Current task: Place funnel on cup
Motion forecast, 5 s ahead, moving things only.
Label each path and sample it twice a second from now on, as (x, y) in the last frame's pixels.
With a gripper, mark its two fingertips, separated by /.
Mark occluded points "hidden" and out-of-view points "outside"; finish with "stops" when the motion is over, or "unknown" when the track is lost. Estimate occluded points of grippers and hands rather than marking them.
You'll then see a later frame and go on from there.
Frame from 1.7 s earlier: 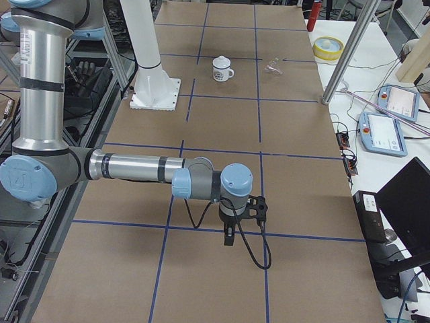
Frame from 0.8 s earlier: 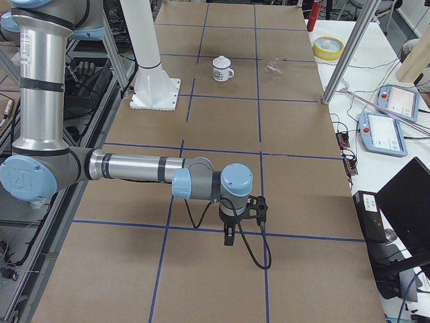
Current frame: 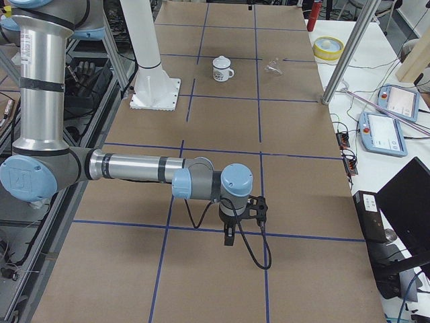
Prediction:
white cup lid: (221, 61) (221, 61) (221, 61) (221, 61) (221, 61) (221, 61) (222, 59) (224, 54) (226, 49) (231, 47) (236, 49)
robot's left gripper: (252, 8)/(249, 14) (243, 26)/(241, 32) (234, 40)/(232, 46) (224, 49)/(223, 57) (222, 54)/(222, 61) (221, 57)/(221, 63) (221, 58)/(221, 63) (221, 59)/(221, 62) (223, 49)/(223, 52) (232, 40)/(231, 43) (237, 47)/(235, 50)

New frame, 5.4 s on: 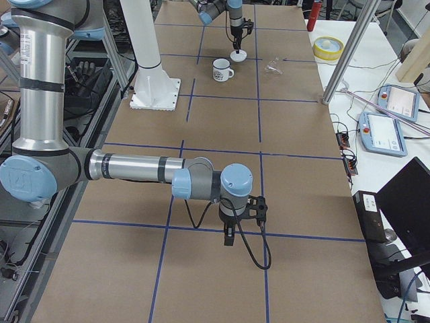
clear funnel: (273, 67) (273, 67) (273, 67) (273, 67) (273, 67) (273, 67) (273, 67) (273, 66) (272, 65) (271, 63) (257, 56)
robot's left gripper: (238, 53)/(237, 56) (237, 55)/(236, 58) (238, 57)/(236, 60) (235, 56)/(232, 62) (241, 52)/(242, 58) (257, 54)/(265, 56) (266, 61)/(277, 60) (269, 65)/(279, 64) (272, 67)/(276, 67) (275, 63)/(276, 63) (268, 50)/(269, 50)

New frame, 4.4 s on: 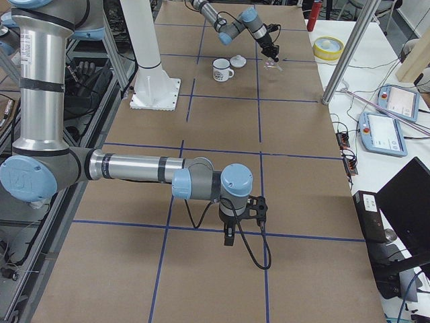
clear funnel: (272, 64) (259, 56) (245, 49) (232, 41) (221, 48) (221, 52) (221, 54) (221, 57) (220, 60) stops
robot's left gripper: (275, 64)/(276, 64) (269, 51)/(270, 51) (255, 39)/(255, 39) (233, 44)/(233, 45) (220, 54)/(220, 55) (220, 57)/(220, 58) (221, 61)/(221, 62) (219, 59)/(220, 66) (219, 54)/(220, 63) (230, 48)/(231, 55) (250, 32)/(249, 38)

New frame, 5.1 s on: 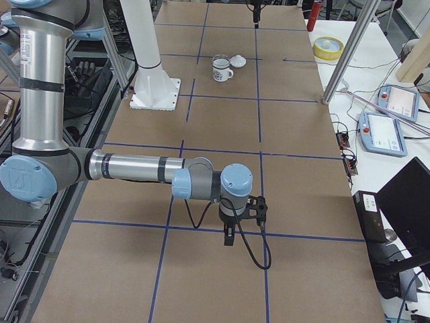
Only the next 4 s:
robot's left gripper: (257, 25)/(255, 31) (262, 2)/(259, 8) outside outside stops

